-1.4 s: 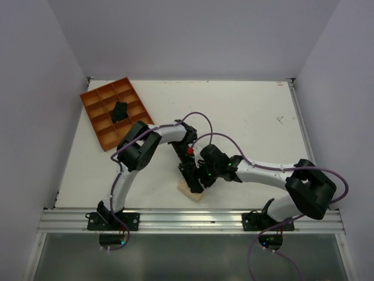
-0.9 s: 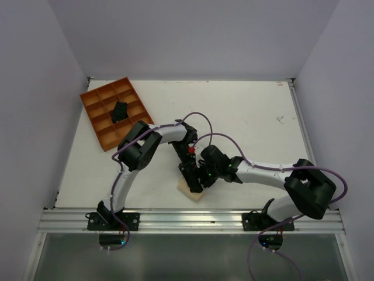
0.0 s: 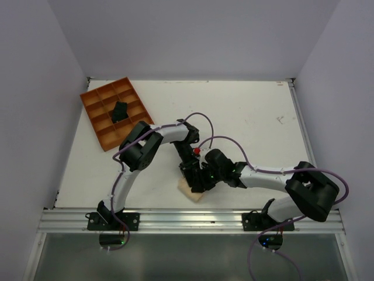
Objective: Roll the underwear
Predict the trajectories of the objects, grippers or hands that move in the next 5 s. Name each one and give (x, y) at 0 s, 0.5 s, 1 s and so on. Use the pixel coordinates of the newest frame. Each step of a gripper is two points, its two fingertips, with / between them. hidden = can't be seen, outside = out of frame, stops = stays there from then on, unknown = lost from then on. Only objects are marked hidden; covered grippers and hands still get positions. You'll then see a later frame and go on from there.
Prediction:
beige rolled underwear: (191, 190) (191, 190) (191, 189) (190, 188) (189, 189) (190, 186) (193, 178) (193, 175) (186, 163) (165, 134) (148, 117)
robot's left gripper: (191, 185)/(192, 186) (191, 185)/(192, 186) (191, 181)/(192, 181) (191, 172)/(193, 173) (187, 127)/(189, 128) (173, 118)/(173, 118) (179, 153)/(179, 153) (147, 121)/(149, 120) (111, 128)/(117, 124) (112, 137)/(117, 134) (129, 127)/(132, 125)
robot's right gripper: (192, 191)/(196, 188) (194, 191)/(197, 189) (193, 189)/(196, 188) (191, 190)/(194, 189) (192, 192)/(194, 191) (193, 189)/(195, 188) (196, 177)/(198, 177) (196, 175)/(198, 174) (195, 171)/(197, 171) (168, 129)/(169, 129) (152, 118)/(154, 117)

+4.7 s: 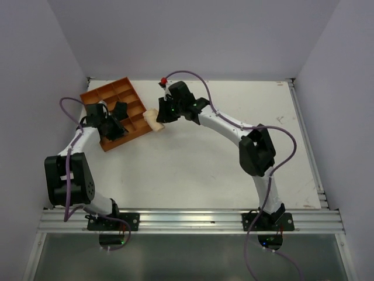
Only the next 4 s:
beige rolled underwear: (154, 120) (144, 115) (139, 112) (138, 114) (137, 114) (139, 114) hidden hidden hidden
robot's left gripper: (124, 134)/(127, 131) (127, 129)/(130, 126) (126, 133)/(130, 130) (128, 131)/(131, 128) (127, 125)/(131, 123) (126, 121)/(130, 119) (153, 114)/(156, 114) (165, 127)/(176, 131) (165, 134)/(176, 139)
robot's right gripper: (159, 120)/(160, 120) (149, 114)/(150, 113) (142, 113)/(143, 113) (142, 120)/(142, 119) (142, 121)/(145, 119) (146, 119)/(149, 118) (166, 116)/(175, 114) (199, 140)/(219, 140) (202, 141)/(222, 142)

